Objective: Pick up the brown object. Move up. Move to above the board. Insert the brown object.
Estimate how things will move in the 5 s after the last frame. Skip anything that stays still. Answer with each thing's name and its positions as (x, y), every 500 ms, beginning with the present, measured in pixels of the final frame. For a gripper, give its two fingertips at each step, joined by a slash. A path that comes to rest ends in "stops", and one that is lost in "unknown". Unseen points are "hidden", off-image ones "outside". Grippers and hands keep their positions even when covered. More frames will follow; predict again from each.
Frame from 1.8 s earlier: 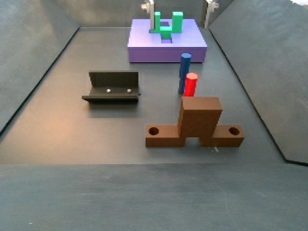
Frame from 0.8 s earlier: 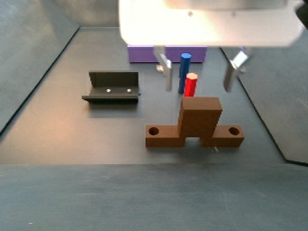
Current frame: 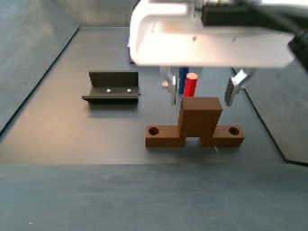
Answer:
brown T-shaped block with two holes: (196, 123) (196, 123) (196, 123) (196, 123) (197, 122) (197, 120) (199, 121) (201, 122) (212, 81) (228, 19) (205, 1)
gripper: (173, 100)/(224, 102) (172, 116)/(218, 118) (172, 116)/(219, 118) (173, 117)/(220, 119) (186, 117)/(207, 118) (185, 113)/(206, 115) (187, 114)/(208, 115) (189, 116)/(210, 116) (194, 87)/(218, 88) outside outside

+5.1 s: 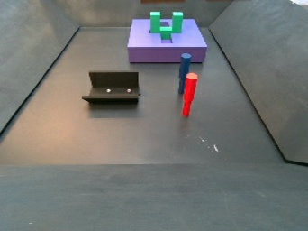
brown T-shaped block with two holes: (198, 0) hidden hidden hidden hidden (175, 0) (172, 2) (169, 3) (167, 5) (167, 10) (167, 15)
gripper: outside outside outside outside outside outside outside outside outside outside outside/(165, 0)

